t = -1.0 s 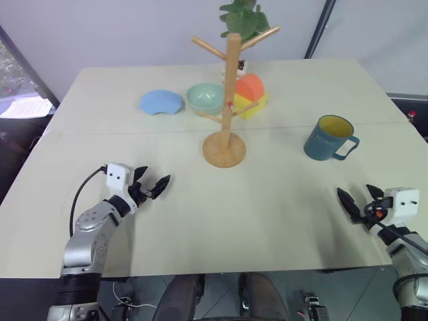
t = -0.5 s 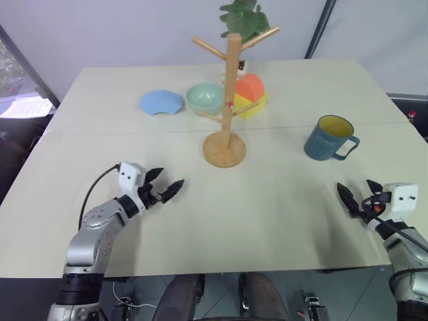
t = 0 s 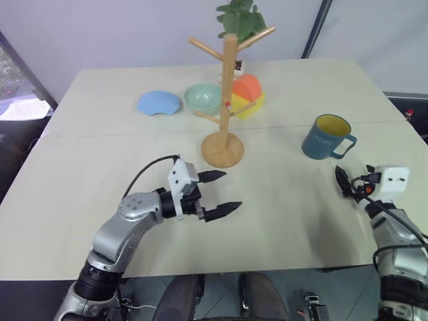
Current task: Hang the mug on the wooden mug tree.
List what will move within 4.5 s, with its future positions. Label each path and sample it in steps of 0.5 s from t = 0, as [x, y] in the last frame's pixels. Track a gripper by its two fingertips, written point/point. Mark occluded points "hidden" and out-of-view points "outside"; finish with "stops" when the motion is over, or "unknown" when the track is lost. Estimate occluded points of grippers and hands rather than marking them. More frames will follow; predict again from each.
teal mug with yellow interior: [329, 138] [329, 138] [328, 139] [316, 145] [269, 145] [226, 132] [214, 129] [215, 128] [220, 128] [219, 128]
left gripper: [227, 173]/[242, 203] [231, 172]/[246, 201] [230, 170]/[246, 199] [223, 166]/[240, 194] [192, 152]/[211, 176] [165, 138]/[186, 159] [160, 134]/[182, 155] [161, 128]/[184, 151] [162, 127]/[185, 150] [131, 147]/[156, 156]
right gripper: [336, 166]/[367, 165] [336, 156]/[364, 160] [335, 152]/[354, 155] [325, 150]/[332, 146] [284, 127]/[286, 123] [238, 109]/[240, 105] [226, 106]/[229, 102] [225, 110]/[228, 105] [227, 113]/[233, 105] [282, 127]/[298, 116]

